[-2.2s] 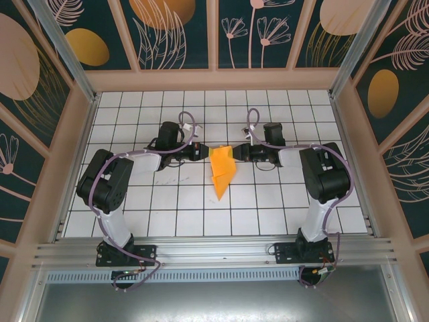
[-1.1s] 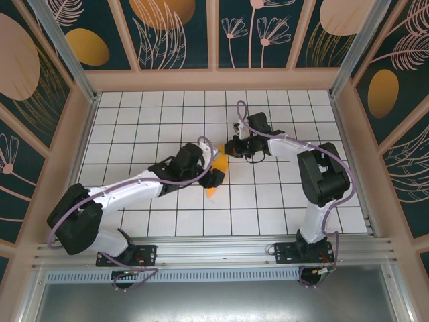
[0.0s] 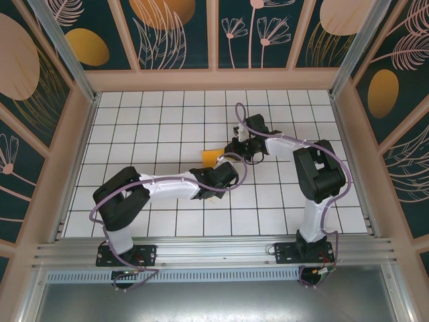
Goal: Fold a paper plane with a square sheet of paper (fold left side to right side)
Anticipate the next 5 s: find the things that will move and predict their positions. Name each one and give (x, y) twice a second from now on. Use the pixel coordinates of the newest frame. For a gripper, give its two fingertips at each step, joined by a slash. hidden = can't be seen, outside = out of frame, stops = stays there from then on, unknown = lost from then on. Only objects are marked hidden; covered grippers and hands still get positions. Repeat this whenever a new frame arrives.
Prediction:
orange paper: (213, 170) (214, 167) (215, 164) (215, 161) (212, 160) stops
robot's left gripper: (212, 178)/(220, 183) (217, 181)/(217, 181) (220, 172)/(220, 173) (217, 171)/(218, 171) (217, 168)/(218, 168) (211, 170)/(211, 169) (208, 170)/(209, 170) (207, 171)/(208, 171) (207, 171)/(207, 171) (206, 170)/(208, 169) (204, 164)/(208, 163)
robot's right gripper: (224, 156)/(224, 156) (223, 155)/(224, 155) (235, 137)/(247, 141) (235, 156)/(247, 159) (226, 161)/(237, 163) (222, 163)/(232, 165) (217, 161)/(224, 163) (212, 157)/(221, 160) stops

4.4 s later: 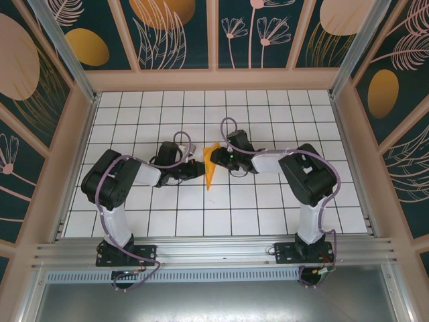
robot's left gripper: (206, 171)/(208, 170) (203, 165)/(207, 164) (204, 163)/(206, 162) (205, 163)/(206, 162) (205, 162)/(205, 162) (204, 163)/(205, 162) (204, 163)/(205, 163) (205, 163)/(205, 163) (201, 154)/(203, 153) (209, 165)/(210, 164) (208, 172)/(210, 172)
robot's right gripper: (212, 158)/(219, 161) (212, 159)/(219, 161) (213, 159)/(219, 161) (213, 159)/(219, 161) (213, 158)/(221, 161) (213, 149)/(217, 150) (209, 150)/(213, 151) (211, 153)/(215, 154) stops

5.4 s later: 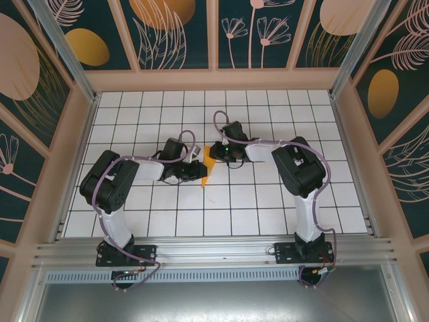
robot's right gripper: (212, 155)/(215, 156) (212, 155)/(215, 155) (218, 154)/(218, 154) (209, 164)/(209, 164) (212, 161)/(212, 161) (218, 151)/(218, 151) (220, 146)/(220, 146) (229, 139)/(229, 139) (210, 154)/(210, 154) stops

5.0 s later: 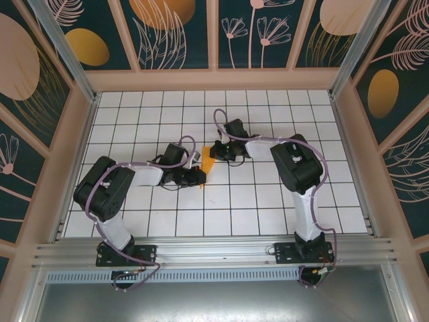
orange paper: (208, 162) (208, 162) (208, 162) (208, 162) (208, 162) (208, 162) (208, 162) (210, 161) (215, 162) (229, 164) (235, 163)
robot's left gripper: (206, 181)/(207, 181) (205, 182)/(206, 182) (203, 184)/(204, 184) (200, 191)/(200, 191) (207, 174)/(207, 174) (204, 184)/(204, 184) (199, 178)/(200, 178) (176, 149)/(185, 147) (172, 147)/(181, 145) (172, 147)/(181, 145) (169, 147)/(184, 143)
robot's right gripper: (211, 156)/(211, 156) (211, 156)/(211, 156) (211, 156)/(211, 156) (211, 156)/(211, 156) (211, 156)/(211, 156) (211, 156)/(211, 156) (211, 152)/(215, 153) (212, 148)/(225, 150) (216, 161)/(216, 161) (245, 168)/(250, 169) (229, 164)/(242, 166)

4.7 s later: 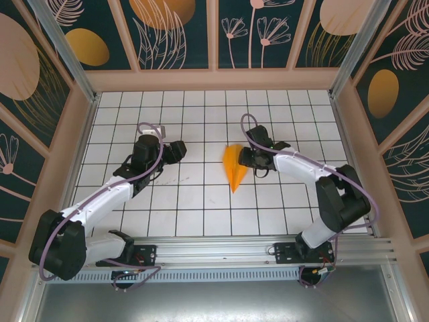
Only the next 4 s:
orange paper: (235, 165) (236, 161) (236, 157) (236, 150) (237, 139) (237, 132) stops
robot's left gripper: (170, 147)/(183, 144) (169, 147)/(184, 143) (169, 147)/(184, 143) (165, 142)/(185, 140) (168, 138)/(189, 139) (168, 137)/(189, 138) (167, 133)/(188, 134) (151, 129)/(171, 124) (118, 144)/(142, 136)
robot's right gripper: (243, 159)/(252, 161) (230, 170)/(241, 171) (234, 175)/(238, 175) (241, 145)/(242, 145) (241, 138)/(241, 138) (239, 142)/(240, 142) (237, 142)/(242, 142) (247, 130)/(260, 130) (289, 144)/(312, 151)

